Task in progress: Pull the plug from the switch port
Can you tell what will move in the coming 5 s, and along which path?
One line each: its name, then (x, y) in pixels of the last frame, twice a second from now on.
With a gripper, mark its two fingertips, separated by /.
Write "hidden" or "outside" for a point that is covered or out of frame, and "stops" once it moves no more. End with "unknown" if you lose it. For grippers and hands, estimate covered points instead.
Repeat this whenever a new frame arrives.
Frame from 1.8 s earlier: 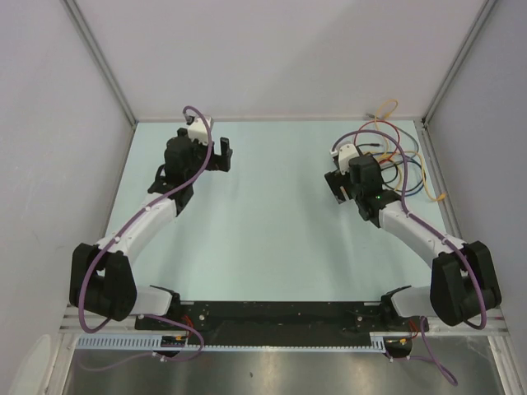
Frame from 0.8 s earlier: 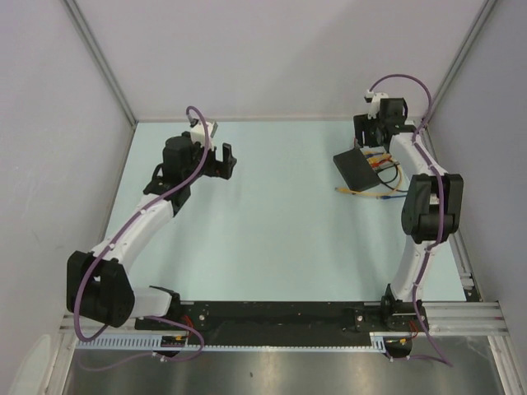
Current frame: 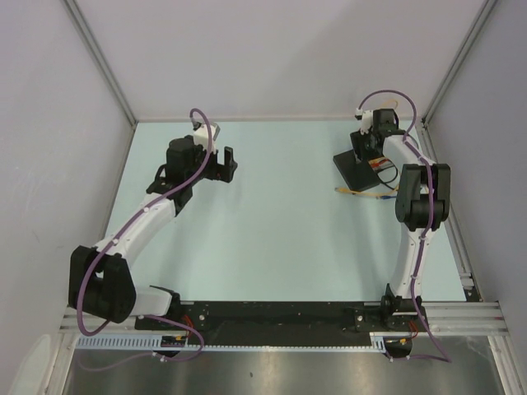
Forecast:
black network switch: (357, 170) (356, 171) (347, 177) (324, 195) (314, 202) (314, 202) (299, 218) (289, 228) (290, 227) (297, 221) (299, 219)
yellow ethernet cable: (380, 179) (380, 179) (372, 184) (352, 200) (343, 207) (343, 207) (328, 225) (319, 235) (320, 235) (324, 232) (326, 231)
blue ethernet cable: (403, 173) (403, 173) (395, 178) (376, 192) (368, 197) (368, 197) (352, 223) (343, 239) (343, 239) (348, 238) (350, 238)
red ethernet cable: (378, 142) (378, 142) (367, 149) (341, 163) (330, 169) (330, 169) (322, 183) (316, 193) (317, 193) (329, 192) (333, 192)
black cable: (395, 169) (395, 169) (387, 174) (366, 187) (357, 193) (357, 193) (344, 213) (335, 226) (336, 226) (341, 227) (343, 228)
gray ethernet cable: (399, 142) (399, 142) (394, 146) (375, 162) (366, 169) (366, 169) (356, 186) (350, 197) (351, 197) (355, 195) (357, 194)
yellow ethernet cable: (413, 171) (413, 171) (405, 176) (385, 187) (376, 192) (376, 192) (366, 209) (360, 221) (360, 221) (366, 223) (368, 224)
yellow ethernet cable: (383, 129) (383, 129) (377, 136) (355, 147) (346, 152) (346, 152) (340, 173) (336, 186) (337, 186) (347, 187) (351, 188)
robot's left gripper: (211, 156)/(236, 164) (211, 156)/(236, 164) (211, 156)/(236, 164) (212, 158)/(237, 166) (242, 185)/(242, 185) (265, 192)/(265, 192) (264, 202)/(264, 202) (256, 212)/(256, 212) (261, 214)/(261, 214) (280, 195)/(280, 195) (268, 172)/(276, 177)
robot's right gripper: (356, 160)/(369, 156) (352, 163)/(365, 160) (345, 168)/(358, 164) (307, 191)/(321, 186) (328, 160)/(346, 155) (337, 174)/(355, 168) (320, 202)/(338, 198) (324, 200)/(344, 197) (324, 190)/(344, 186) (325, 184)/(346, 179) (317, 184)/(331, 179)

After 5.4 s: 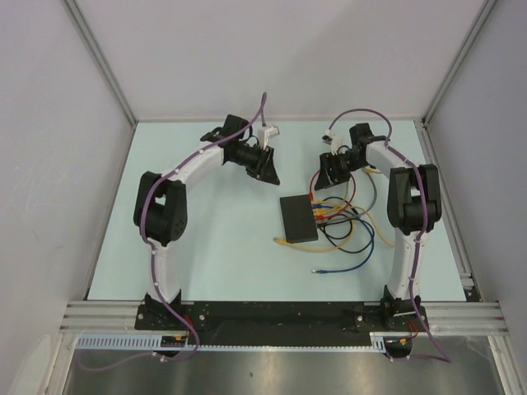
robot's left gripper: (276, 181)/(280, 183) (285, 198)/(285, 198) (289, 209)/(289, 209) stops
robot's right gripper: (316, 188)/(324, 186) (319, 194)/(325, 193) (317, 199)/(322, 198) (312, 198)/(315, 197) (312, 202)/(314, 202) stops

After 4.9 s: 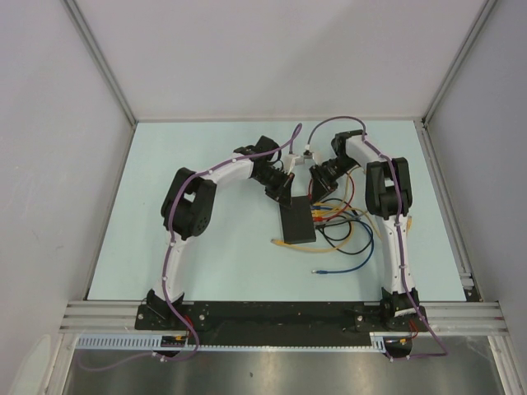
black network switch: (297, 220) (297, 220) (297, 220) (297, 220) (297, 220) (297, 220) (297, 220) (297, 221) (296, 227) (294, 235) (292, 233)
yellow ethernet cable: (326, 231) (326, 231) (328, 230) (329, 230) (329, 230) (329, 230) (328, 229) (326, 231) (325, 244) (328, 248) (325, 214)
blue ethernet cable: (350, 238) (350, 238) (350, 238) (350, 238) (350, 238) (350, 238) (350, 238) (350, 240) (346, 254) (338, 272) (337, 268)
red ethernet cable: (332, 193) (332, 193) (332, 193) (332, 193) (332, 193) (332, 193) (332, 193) (332, 195) (336, 205) (341, 220) (338, 216)
black cable: (343, 228) (343, 228) (343, 228) (343, 228) (343, 228) (343, 228) (343, 228) (342, 231) (341, 244) (339, 257) (340, 253)
gray ethernet cable: (357, 194) (357, 194) (357, 194) (357, 194) (357, 194) (357, 194) (357, 194) (357, 196) (358, 208) (365, 230) (364, 227)
yellow ethernet cable: (368, 224) (368, 224) (368, 224) (368, 224) (368, 224) (368, 224) (368, 224) (368, 226) (367, 239) (362, 268) (361, 265)
yellow ethernet cable: (351, 188) (351, 188) (351, 188) (351, 188) (351, 188) (351, 188) (351, 188) (352, 190) (355, 203) (358, 228) (356, 223)
robot's left gripper: (291, 208)/(291, 208) (292, 208)/(292, 208) (292, 209)/(292, 209) (292, 209)/(292, 209) (286, 202)/(286, 202) (273, 196)/(273, 196) (268, 209)/(268, 209) (268, 203)/(268, 203) (266, 205)/(267, 206) (268, 203)/(269, 203) (259, 211)/(259, 211)
robot's right gripper: (311, 205)/(313, 204) (314, 204)/(315, 203) (319, 203)/(320, 202) (324, 199)/(326, 197) (335, 223)/(336, 212) (326, 255)/(323, 243) (328, 259)/(328, 258) (323, 252)/(323, 252) (322, 272)/(322, 272) (330, 273)/(330, 273) (313, 207)/(313, 207)

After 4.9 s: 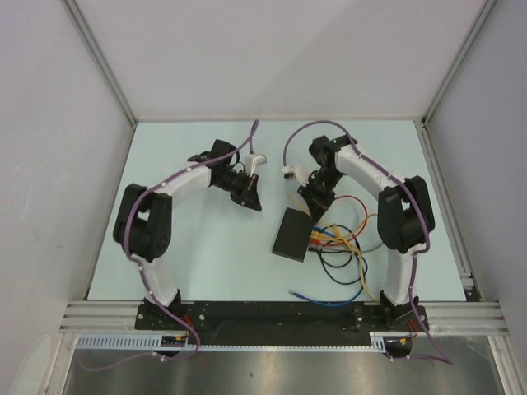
black network switch: (293, 235) (290, 228) (290, 224) (291, 220) (293, 213) (294, 209) stops
yellow ethernet cable: (326, 225) (326, 207) (331, 224) (335, 235) (318, 235) (310, 213) (324, 181) (335, 162) stops
blue ethernet cable: (338, 272) (341, 253) (344, 245) (341, 246) (333, 246) (330, 245) stops
red ethernet cable: (340, 220) (329, 206) (327, 200) (332, 197) stops
black cable: (339, 256) (340, 242) (339, 236) (337, 237) (333, 239) stops
gray ethernet cable: (365, 230) (360, 213) (357, 206) stops
yellow ethernet cable: (361, 268) (357, 253) (356, 245) stops
yellow ethernet cable: (358, 227) (350, 210) (348, 203) stops
robot's left gripper: (261, 209)/(261, 209) (278, 244)/(278, 244) (286, 257)/(286, 257) (298, 248)/(298, 248) (295, 235)/(295, 235) (282, 223)/(282, 223) (235, 203)/(241, 204) (232, 207)/(239, 209) (244, 206)/(253, 206) (254, 195)/(262, 194) (253, 214)/(261, 212)
robot's right gripper: (315, 222)/(315, 222) (314, 193)/(314, 193) (324, 232)/(324, 232) (331, 235)/(331, 235) (317, 259)/(317, 259) (298, 232)/(298, 232) (291, 166)/(291, 166) (319, 160)/(319, 160) (307, 170)/(323, 161) (302, 186)/(314, 181) (299, 192)/(311, 189)

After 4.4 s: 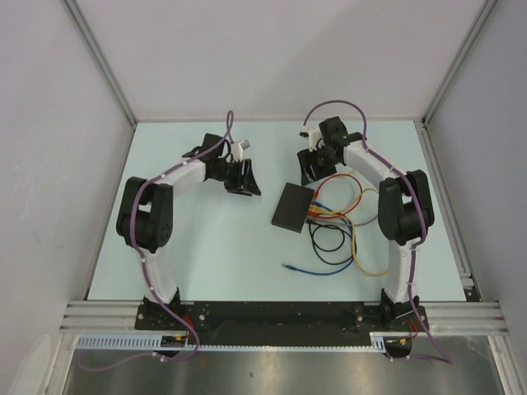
black network switch: (293, 207) (291, 208) (288, 209) (285, 210) (281, 212) stops
red ethernet cable: (338, 196) (335, 195) (333, 195) (329, 194) (325, 193) stops
yellow ethernet cable: (352, 202) (350, 202) (348, 202) (345, 201) (341, 200) stops
robot's left gripper: (252, 194)/(261, 194) (255, 210)/(262, 208) (253, 212)/(261, 211) (249, 212)/(258, 211) (264, 199)/(267, 199) (275, 215)/(275, 215) stops
robot's right gripper: (302, 184)/(315, 179) (298, 193)/(309, 190) (304, 199)/(316, 196) (284, 206)/(296, 201) (298, 187)/(309, 186) (295, 199)/(300, 198) (295, 204)/(298, 204) (296, 205)/(297, 205) (296, 205)/(298, 204) (301, 204)/(301, 204) (306, 205)/(306, 205)

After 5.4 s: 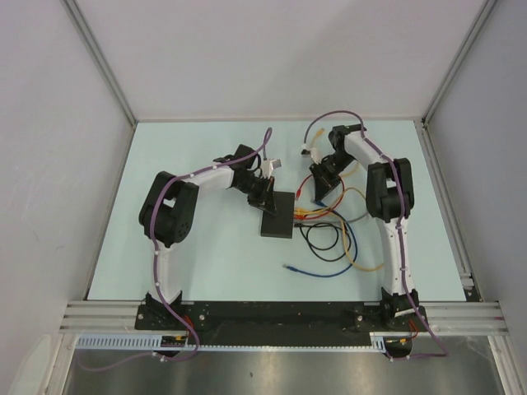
blue ethernet cable: (332, 246) (333, 245) (333, 245) (333, 245) (333, 245) (333, 245) (375, 255) (400, 229) (409, 195) (402, 179) (399, 179)
robot's right gripper: (318, 201)/(318, 201) (323, 198)/(325, 197) (323, 197)/(327, 194) (350, 231)/(354, 228) (355, 237)/(360, 233) (353, 244)/(359, 239) (389, 246)/(389, 246) (418, 218)/(418, 218) (418, 204)/(418, 204) (423, 156)/(425, 156) (380, 167)/(393, 163)

